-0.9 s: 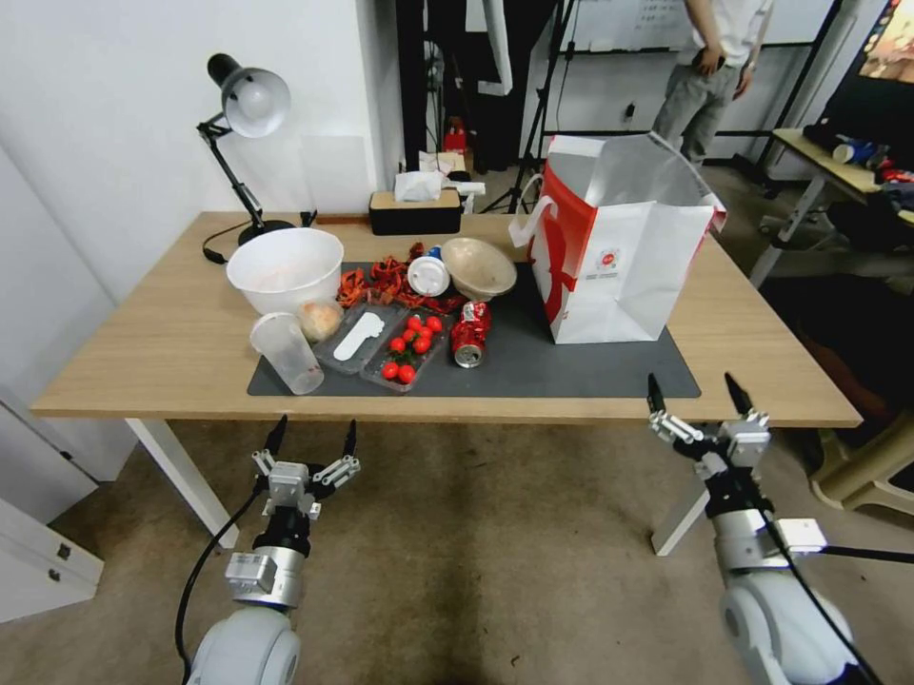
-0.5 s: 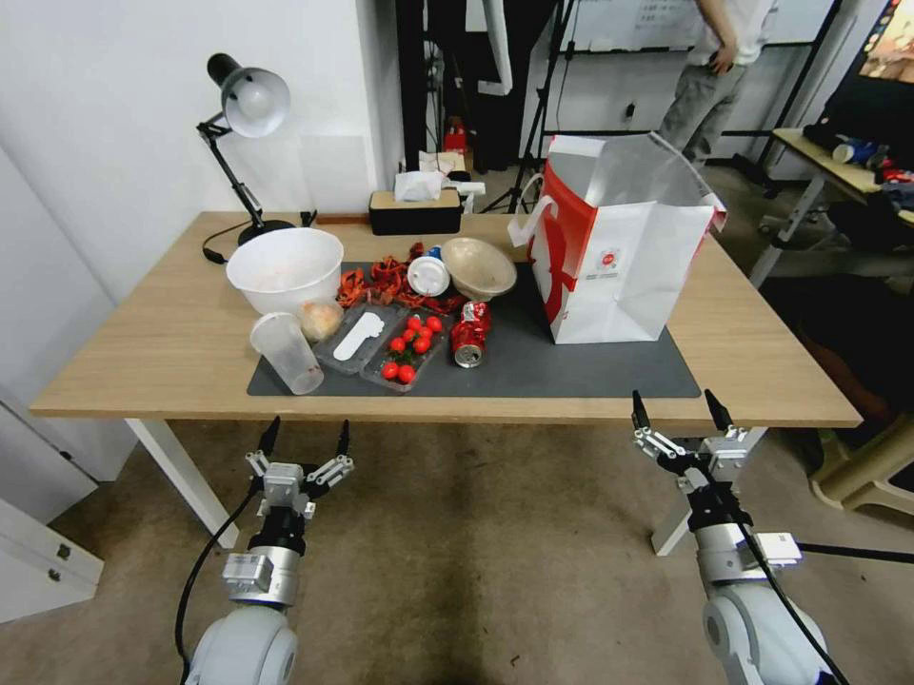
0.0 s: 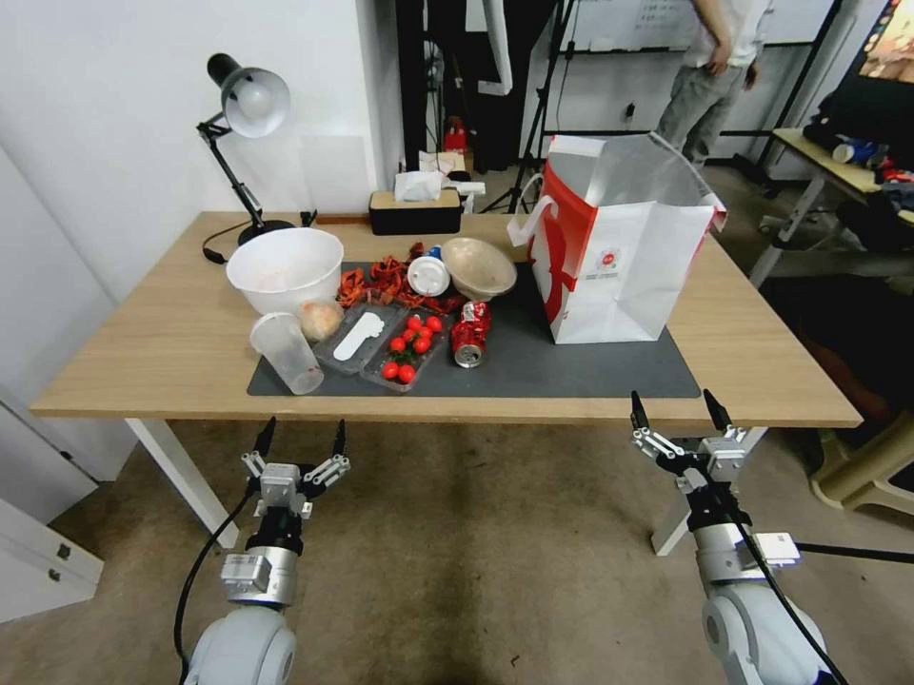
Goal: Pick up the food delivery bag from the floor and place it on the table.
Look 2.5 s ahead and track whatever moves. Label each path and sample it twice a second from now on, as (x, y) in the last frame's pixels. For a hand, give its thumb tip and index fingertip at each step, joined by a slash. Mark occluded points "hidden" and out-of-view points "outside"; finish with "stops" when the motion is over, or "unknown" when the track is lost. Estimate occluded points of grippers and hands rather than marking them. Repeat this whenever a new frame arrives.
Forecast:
hand on the left: (723, 68)/(711, 74) (735, 79)/(728, 90) (756, 81)/(747, 94) (777, 84)/(765, 98) (755, 91)/(743, 103) (724, 97)/(713, 106)
hand on the right: (747, 81)/(744, 91) (744, 89)/(745, 101) outside outside outside (761, 83)/(763, 94)

